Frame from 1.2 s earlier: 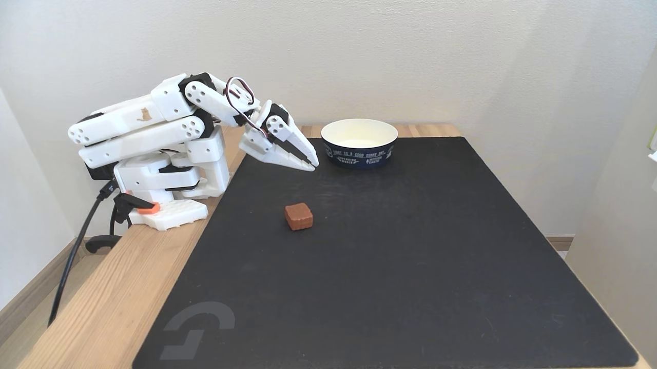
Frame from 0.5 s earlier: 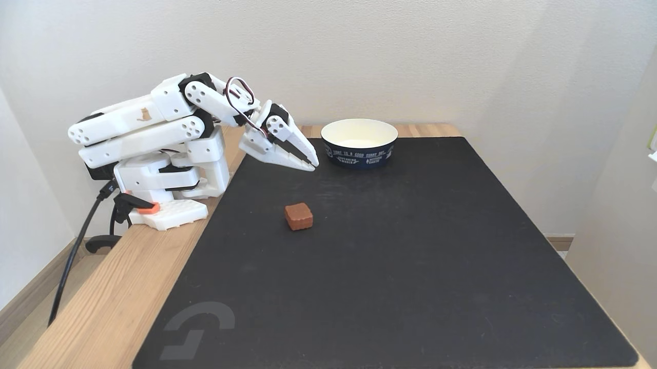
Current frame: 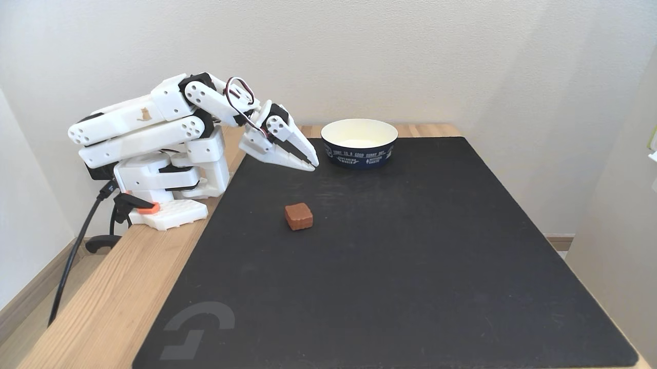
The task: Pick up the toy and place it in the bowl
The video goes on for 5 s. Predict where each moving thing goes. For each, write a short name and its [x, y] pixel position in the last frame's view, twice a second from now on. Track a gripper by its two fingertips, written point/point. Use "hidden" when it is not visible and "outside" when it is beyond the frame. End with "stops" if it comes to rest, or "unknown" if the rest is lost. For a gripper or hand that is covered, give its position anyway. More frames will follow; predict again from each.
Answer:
brown toy cube: [299, 216] [299, 216] [299, 216] [299, 216] [299, 216] [299, 216] [299, 216] [299, 216] [299, 216] [323, 190] [346, 163]
white robot gripper: [314, 169]/[317, 165] [316, 171]/[338, 145] [302, 182]/[339, 158] [275, 182]/[319, 165] [273, 191]/[316, 174] [282, 208]/[325, 193] [282, 220]/[327, 211] [281, 220]/[324, 211] [277, 222]/[319, 213] [306, 197]/[337, 185] [335, 172]/[355, 156]

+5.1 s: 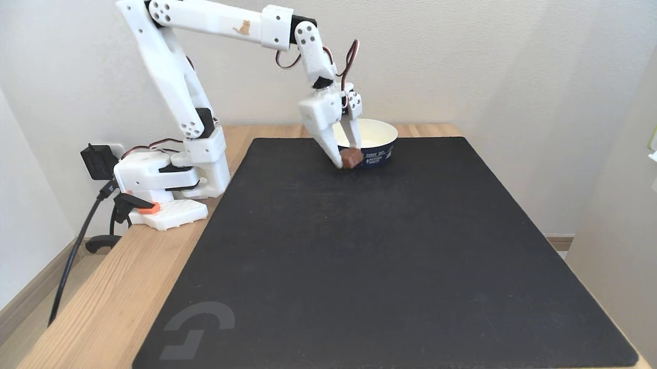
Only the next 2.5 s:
brown toy cube: [351, 158] [353, 115] [365, 141] stops
white robot gripper: [341, 167]/[358, 151] [349, 126]/[358, 107] [356, 128]/[373, 97] [343, 142]/[353, 124] [330, 155]/[334, 147] [318, 166]/[323, 159]

